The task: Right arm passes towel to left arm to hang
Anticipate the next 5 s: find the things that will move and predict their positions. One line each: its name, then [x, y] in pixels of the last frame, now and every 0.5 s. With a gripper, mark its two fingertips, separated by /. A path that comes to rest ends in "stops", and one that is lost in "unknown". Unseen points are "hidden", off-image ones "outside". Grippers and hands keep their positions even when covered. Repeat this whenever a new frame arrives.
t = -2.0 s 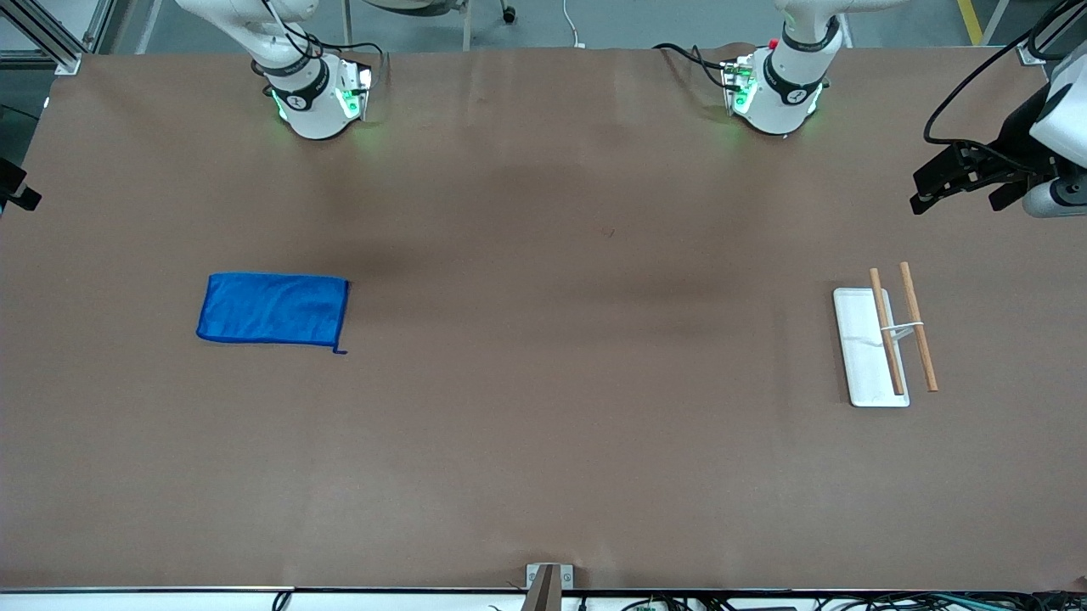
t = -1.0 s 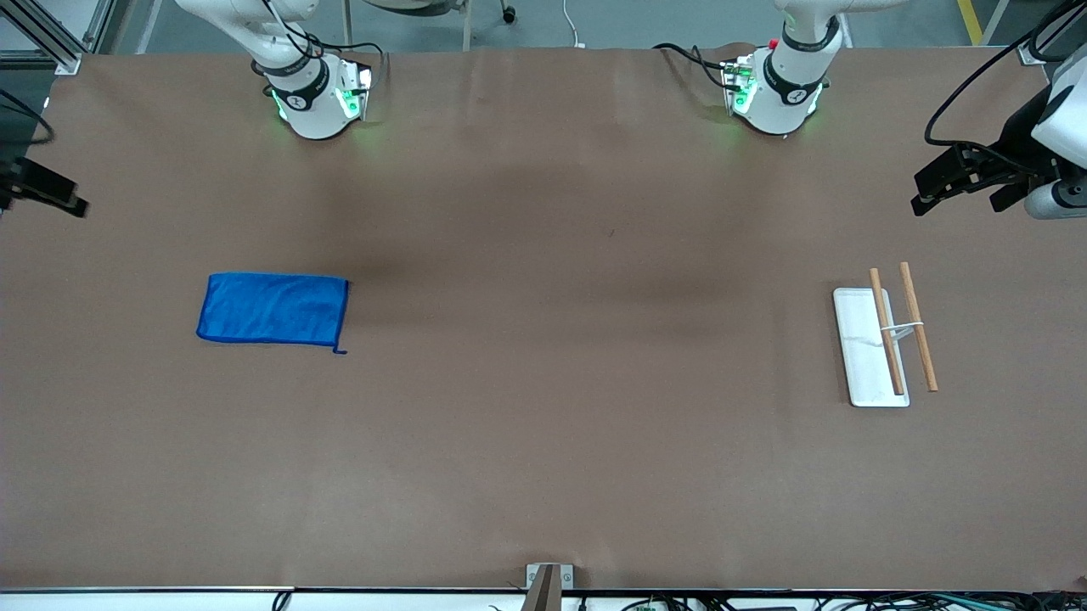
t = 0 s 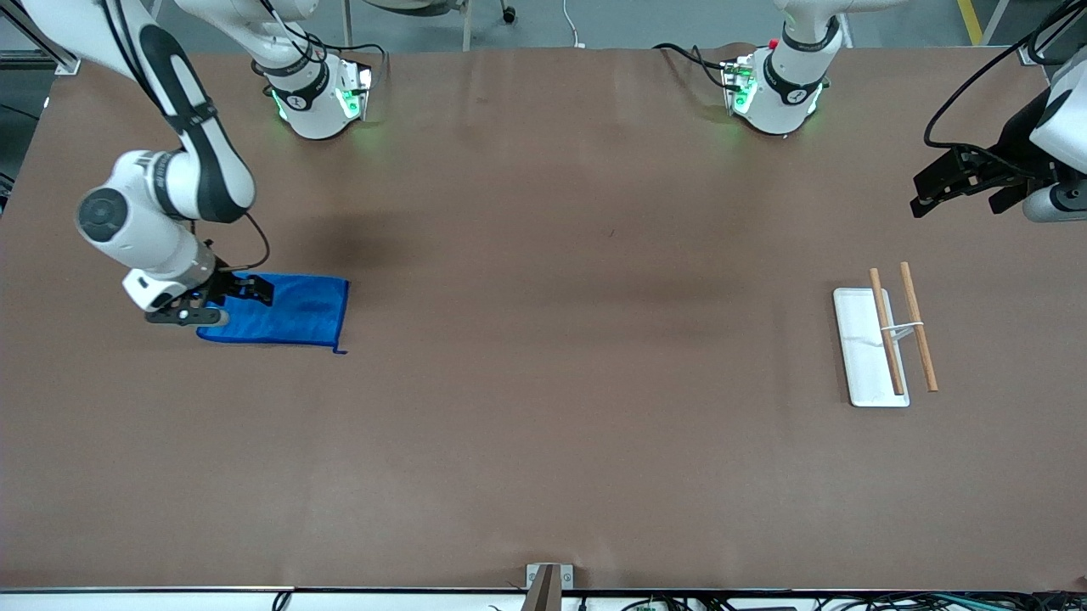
blue towel: [273, 309] [273, 310] [275, 311] [277, 312] [276, 311] [314, 306] [401, 296] [489, 268] [577, 228] [627, 204] [645, 206]
robot's left gripper: [917, 211]/[989, 208] [917, 212]/[989, 208] [916, 212]/[988, 209] [915, 212]/[987, 209] [913, 212]/[986, 209] [908, 217]/[980, 215] [890, 215]/[959, 216] [850, 205]/[903, 221] [793, 231]/[810, 264] [724, 245]/[722, 263] [682, 222]/[675, 228]
robot's right gripper: [222, 300]/[266, 300] [247, 307]/[286, 305] [254, 308]/[287, 306] [265, 310]/[276, 310] [267, 303]/[273, 302] [274, 304]/[281, 304] [380, 289]/[386, 288] [511, 257]/[516, 255] [598, 215]/[603, 213] [623, 189]/[627, 187] [643, 186]/[647, 183]

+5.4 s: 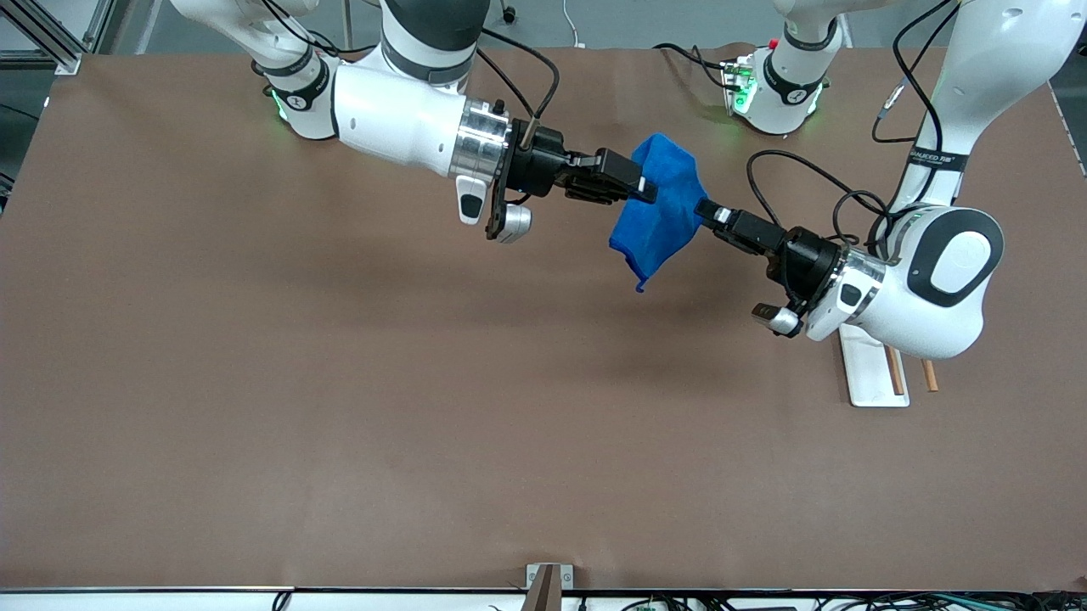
blue towel: [659, 207] [657, 207] [657, 207] [668, 217] [684, 240] [705, 275] [743, 304] [821, 317] [855, 319] [870, 314] [892, 317]
robot's left gripper: [697, 203]/[691, 208] [690, 212]/[684, 214] [686, 214]/[684, 214] [709, 215]/[708, 215] [722, 216]/[722, 216] [731, 243]/[731, 243] [766, 279]/[767, 279] [850, 291]/[851, 291] [889, 296]/[891, 295] [913, 291]/[914, 290] [933, 297]/[934, 296]
robot's right gripper: [656, 196]/[660, 194] [656, 197]/[660, 195] [657, 196]/[661, 194] [657, 197]/[661, 195] [602, 234]/[626, 225] [430, 312]/[472, 304] [256, 363]/[308, 366] [101, 327]/[159, 342] [18, 252]/[83, 272] outside/[53, 223] outside/[58, 226]

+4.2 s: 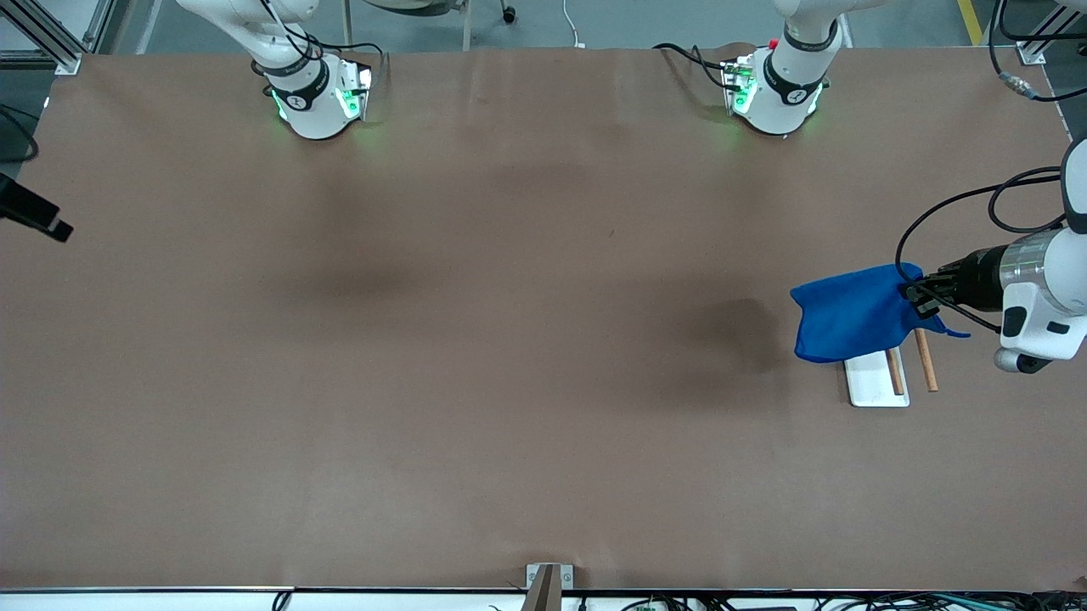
blue towel: [859, 312] [881, 316] [902, 319] [908, 318] [912, 317] [900, 319] [881, 321] stops
robot's left gripper: [902, 291]/[903, 290] [915, 296]/[916, 295] [955, 296]/[956, 295] [968, 294]/[969, 293] [985, 294]/[986, 293] [985, 300]/[995, 293] [1005, 316]/[1047, 296] [1067, 329]/outside [1011, 291]/[1085, 277] [937, 244]/[1017, 231] [938, 240]/[1017, 228]

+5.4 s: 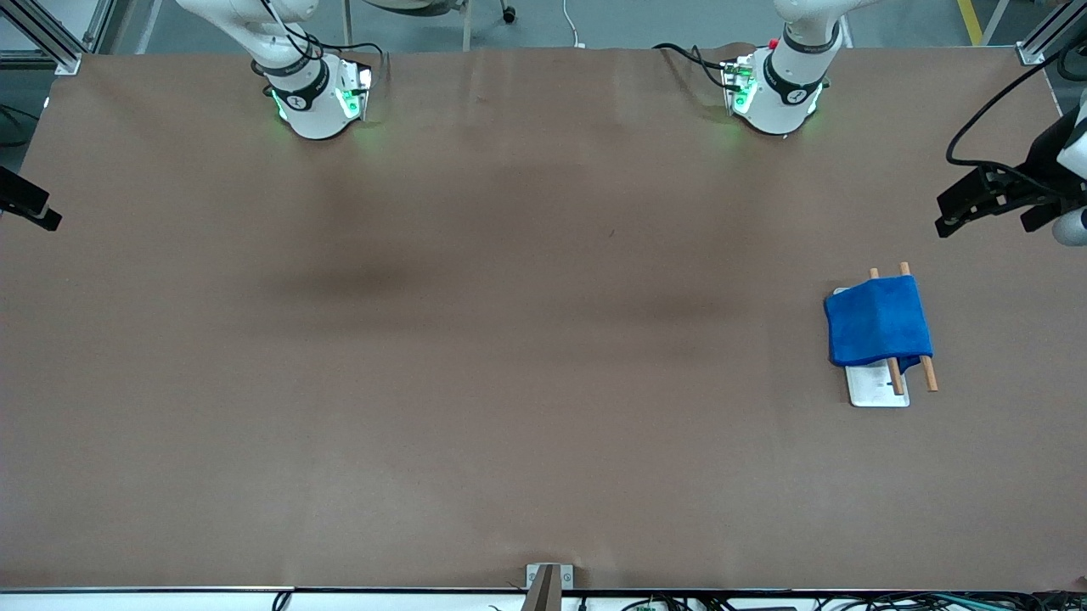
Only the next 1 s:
robot's left gripper: [942, 231]/[1021, 226] [914, 199]/[989, 195] [892, 186]/[967, 184]

